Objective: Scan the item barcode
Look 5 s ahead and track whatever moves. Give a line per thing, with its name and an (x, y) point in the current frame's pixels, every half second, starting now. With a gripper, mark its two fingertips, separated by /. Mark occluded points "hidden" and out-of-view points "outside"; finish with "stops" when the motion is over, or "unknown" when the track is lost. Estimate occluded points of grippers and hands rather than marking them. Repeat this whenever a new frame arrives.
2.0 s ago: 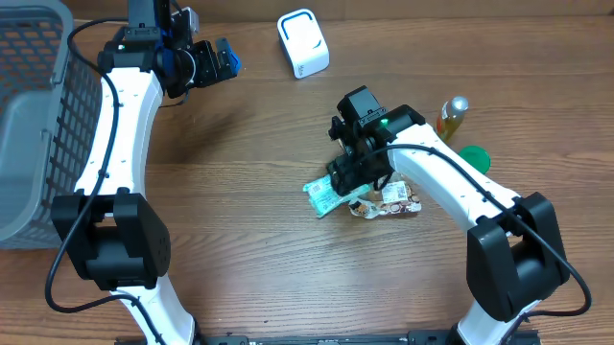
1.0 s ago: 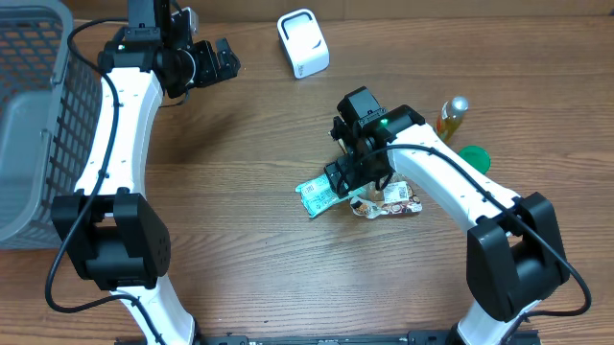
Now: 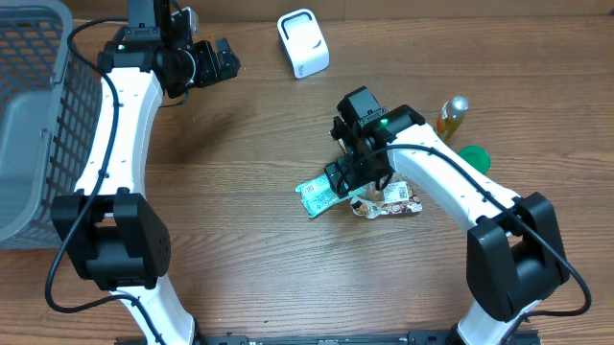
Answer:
robot's left gripper: (199, 79)/(238, 63) (199, 79)/(238, 63) (199, 79)/(238, 63) (199, 79)/(238, 63) (199, 79)/(238, 63) (199, 79)/(238, 63) (196, 84)/(236, 67) (89, 105)/(156, 85) (92, 230)/(154, 199) (137, 215)/(182, 191) (131, 182)/(175, 173)

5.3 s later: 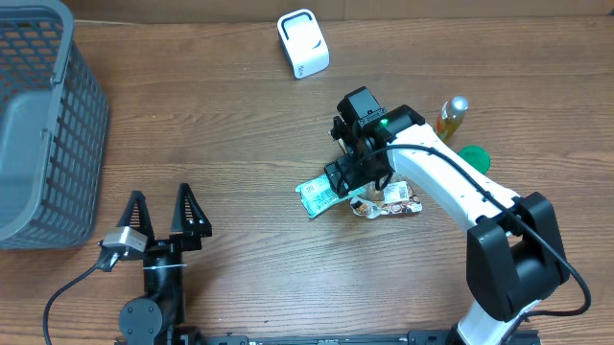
robot's left gripper: (141, 191)/(183, 183) (155, 205)/(195, 192) (155, 206)/(203, 198) stops
robot's right gripper: (337, 188)/(374, 168) (337, 188)/(374, 168) (337, 188)/(374, 168) (337, 188)/(374, 168) (337, 188)/(374, 168) (337, 188)/(374, 168) (337, 188)/(374, 168) (340, 168)/(381, 145) (418, 197)/(478, 157) (494, 284)/(566, 245) (454, 272)/(515, 253)

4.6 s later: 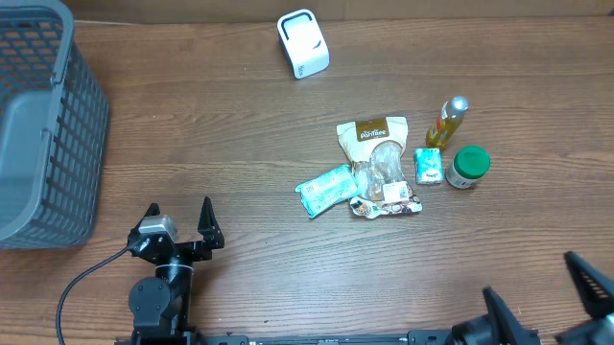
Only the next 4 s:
robot's right gripper: (488, 282)/(560, 249) (453, 270)/(513, 251) (451, 272)/(510, 251) (456, 261)/(519, 240) (476, 197)/(562, 189) (443, 190)/(510, 179) (423, 202)/(476, 186) stops

